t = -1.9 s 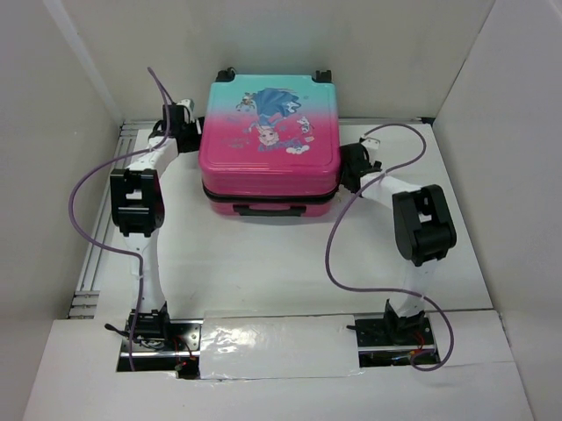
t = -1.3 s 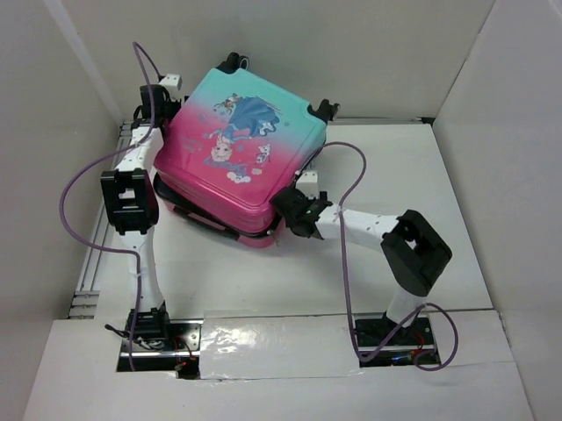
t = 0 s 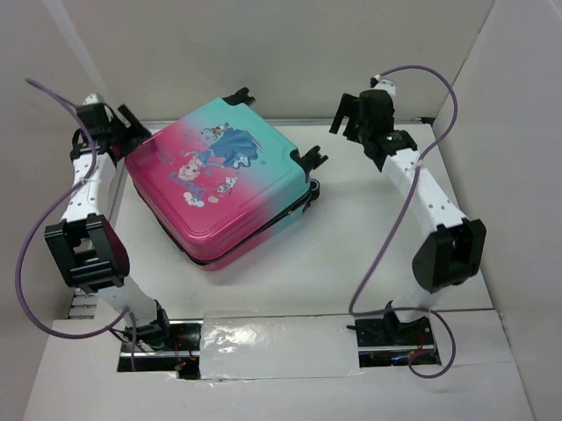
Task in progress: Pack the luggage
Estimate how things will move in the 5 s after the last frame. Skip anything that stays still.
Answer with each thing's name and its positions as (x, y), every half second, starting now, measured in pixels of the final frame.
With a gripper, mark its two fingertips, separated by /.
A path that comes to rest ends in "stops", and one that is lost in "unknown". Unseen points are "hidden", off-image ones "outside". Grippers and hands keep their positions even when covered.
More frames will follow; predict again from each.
pink and teal suitcase: (219, 181) (219, 181) (219, 181) (224, 179) (239, 174) (236, 176) (234, 179) (254, 180) (287, 182) (295, 182) (311, 184)
robot's left gripper: (130, 148)/(149, 133) (104, 184)/(119, 161) (107, 223)/(118, 197) (138, 220)/(151, 200) (148, 190)/(164, 175) (156, 165)/(173, 155) (158, 165)/(175, 155) (176, 158)/(194, 150) (205, 161)/(224, 155) (214, 161)/(233, 157) (233, 160)/(252, 156)
robot's right gripper: (336, 123)/(365, 131) (317, 139)/(338, 144) (300, 152)/(319, 154) (293, 155)/(310, 156) (301, 181)/(318, 182) (300, 203)/(321, 204) (310, 169)/(334, 171) (327, 168)/(351, 171) (359, 163)/(381, 169) (315, 115)/(338, 121) (311, 112)/(334, 118)

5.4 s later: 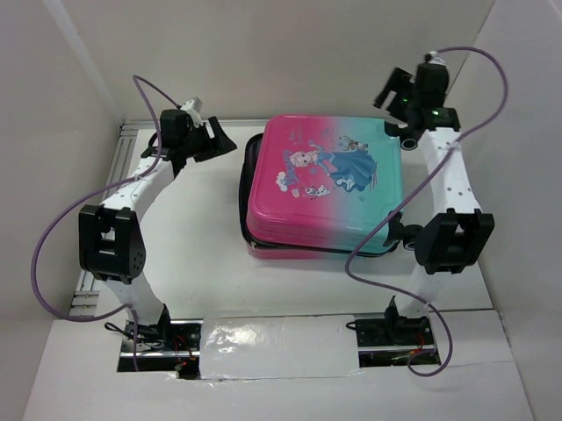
robot's left gripper: (219, 152)/(237, 146) (228, 154)/(245, 150) (228, 156)/(245, 152) (229, 165)/(246, 160) (223, 167)/(239, 160) (223, 172)/(239, 166) (224, 188)/(241, 183) (221, 186)/(239, 181) (219, 178)/(237, 173) (228, 194)/(246, 190) (241, 191)/(245, 190)
robot's right gripper: (376, 100)/(401, 112) (400, 132)/(417, 152) (399, 122)/(408, 145) (382, 116)/(391, 133) (371, 100)/(381, 116) (368, 103)/(378, 118) (368, 111)/(379, 126) (372, 111)/(382, 127) (375, 112)/(385, 127) (376, 113)/(386, 129) (379, 112)/(390, 127)

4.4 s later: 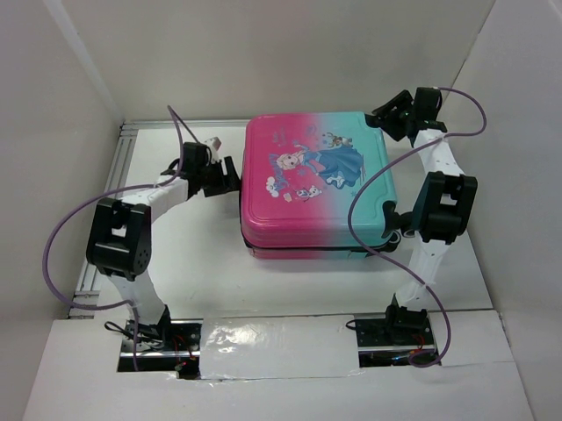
pink and teal suitcase: (319, 185) (319, 184) (313, 181) (295, 175) (289, 172) stops
robot's left gripper: (227, 192)/(244, 188) (240, 191)/(245, 190) (237, 188)/(241, 187) (220, 183)/(223, 181) (215, 183)/(218, 181) (185, 170)/(201, 161) (171, 165)/(191, 160) (204, 238)/(220, 237) (209, 237)/(225, 238) (218, 233)/(233, 237) (219, 234)/(235, 239)
robot's right gripper: (375, 113)/(386, 128) (378, 114)/(389, 129) (368, 106)/(379, 120) (347, 99)/(359, 112) (338, 95)/(351, 107) (360, 80)/(379, 91) (376, 104)/(401, 112) (330, 215)/(350, 213) (313, 238)/(334, 234) (319, 235)/(335, 233) (319, 236)/(329, 234)

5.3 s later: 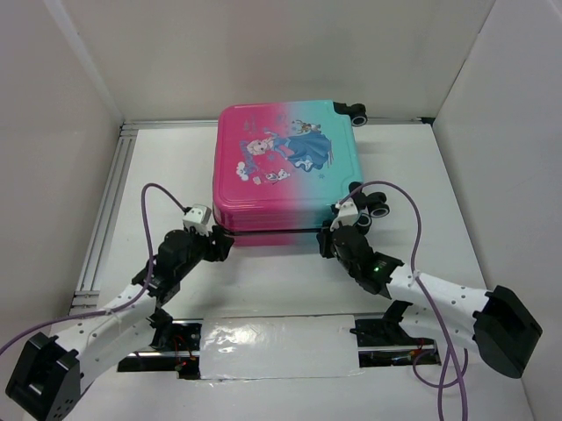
pink and teal suitcase: (289, 174) (289, 174) (289, 174) (289, 174) (287, 171) (285, 169) (283, 166) (283, 155) (282, 141) (281, 133) (280, 132)
robot's left gripper: (217, 235)/(233, 239) (216, 235)/(232, 239) (218, 236)/(230, 238) (220, 233)/(230, 235) (227, 234)/(227, 234) (212, 230)/(212, 230) (211, 227)/(211, 227) (212, 213)/(212, 213) (213, 195)/(213, 195) (209, 172)/(209, 172) (212, 134)/(212, 134)
robot's right gripper: (318, 234)/(322, 233) (319, 234)/(319, 234) (321, 235)/(321, 235) (320, 234)/(320, 234) (321, 234)/(321, 234) (344, 235)/(344, 235) (354, 223)/(354, 223) (356, 203)/(356, 203) (354, 182)/(354, 182) (347, 153)/(347, 153) (341, 126)/(341, 126)

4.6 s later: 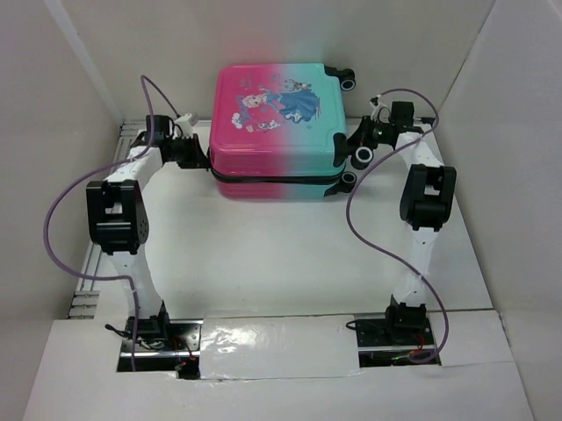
pink and teal suitcase: (280, 132) (279, 132) (278, 132) (278, 132) (291, 148) (309, 169) (321, 182) stops
robot's left gripper: (209, 165)/(209, 165) (213, 129)/(213, 129) (213, 116)/(213, 116) (214, 110)/(215, 110) (211, 139)/(211, 139) (247, 204)/(247, 204) (253, 222)/(253, 222) (234, 195)/(234, 195) (247, 227)/(253, 233) (258, 227)/(263, 233) (265, 230)/(265, 230)
robot's right gripper: (346, 145)/(346, 145) (339, 120)/(339, 120) (336, 107)/(336, 107) (337, 106)/(358, 109) (389, 79)/(415, 88) (304, 63)/(332, 57) (230, 132)/(249, 112) (224, 154)/(240, 132) (240, 138)/(261, 120) stops

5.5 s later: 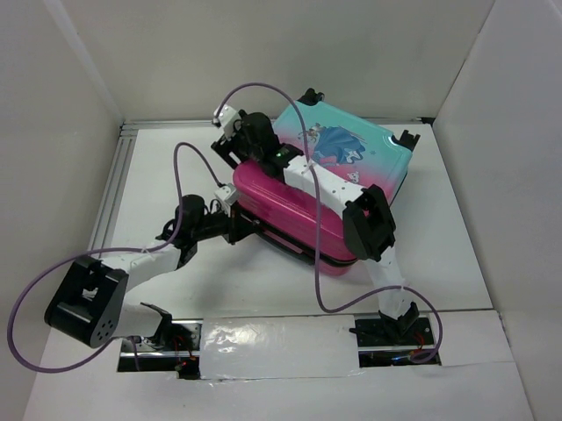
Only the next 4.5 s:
pink and teal suitcase: (321, 182) (321, 182) (312, 182) (310, 182) (310, 182) (310, 182) (310, 182) (310, 182) (316, 186) (321, 190)
robot's left gripper: (256, 227)/(256, 227) (237, 216)/(237, 216) (221, 200)/(222, 200) (223, 198)/(223, 198) (220, 199)/(220, 199) (219, 199)/(220, 199) (219, 199)/(219, 199) (218, 199)/(218, 199) (220, 204)/(221, 204) (223, 215)/(223, 215)
robot's right gripper: (224, 155)/(240, 134) (216, 165)/(229, 144) (215, 165)/(230, 145) (226, 182)/(247, 160) (230, 244)/(249, 225) (238, 248)/(252, 234) (238, 234)/(251, 222) (247, 225)/(248, 225) (263, 242)/(264, 240) (278, 257)/(279, 255)

